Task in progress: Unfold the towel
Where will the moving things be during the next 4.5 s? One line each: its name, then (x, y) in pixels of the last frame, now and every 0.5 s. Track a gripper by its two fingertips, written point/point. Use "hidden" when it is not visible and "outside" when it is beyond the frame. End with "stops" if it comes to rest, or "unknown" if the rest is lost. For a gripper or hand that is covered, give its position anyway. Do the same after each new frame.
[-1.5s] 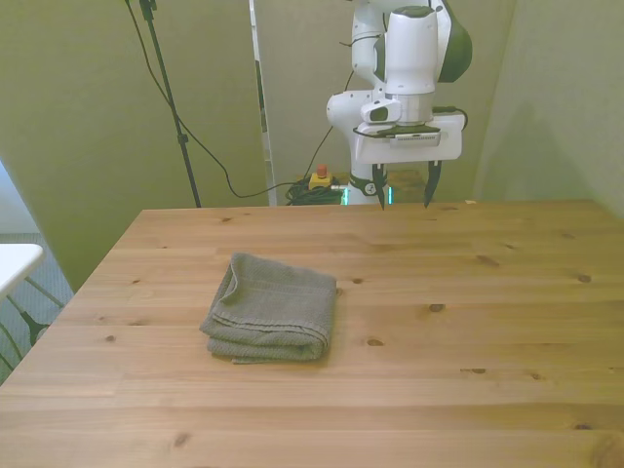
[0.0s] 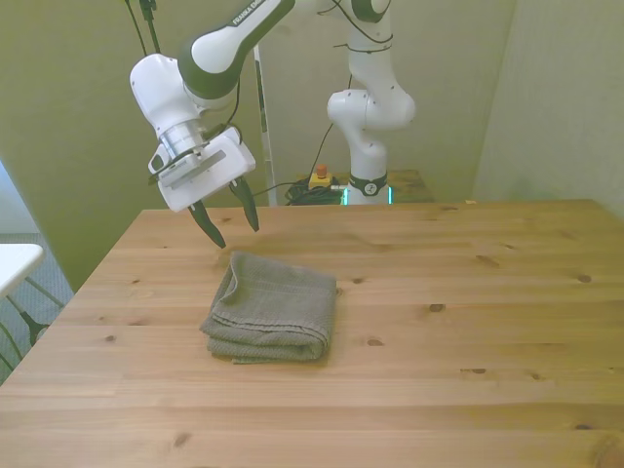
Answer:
grey towel: (273, 310) (273, 310) (273, 310) (273, 310) (275, 310) (288, 307) (300, 305) (316, 308) (333, 313) (347, 318)
gripper: (224, 243)/(255, 228) (237, 259)/(269, 242) (237, 268)/(267, 251) (235, 274)/(257, 261) (239, 274)/(252, 266) (258, 242)/(258, 242) (344, 224)/(344, 224) (410, 238)/(410, 238) (411, 244)/(411, 244) (394, 244)/(412, 238)

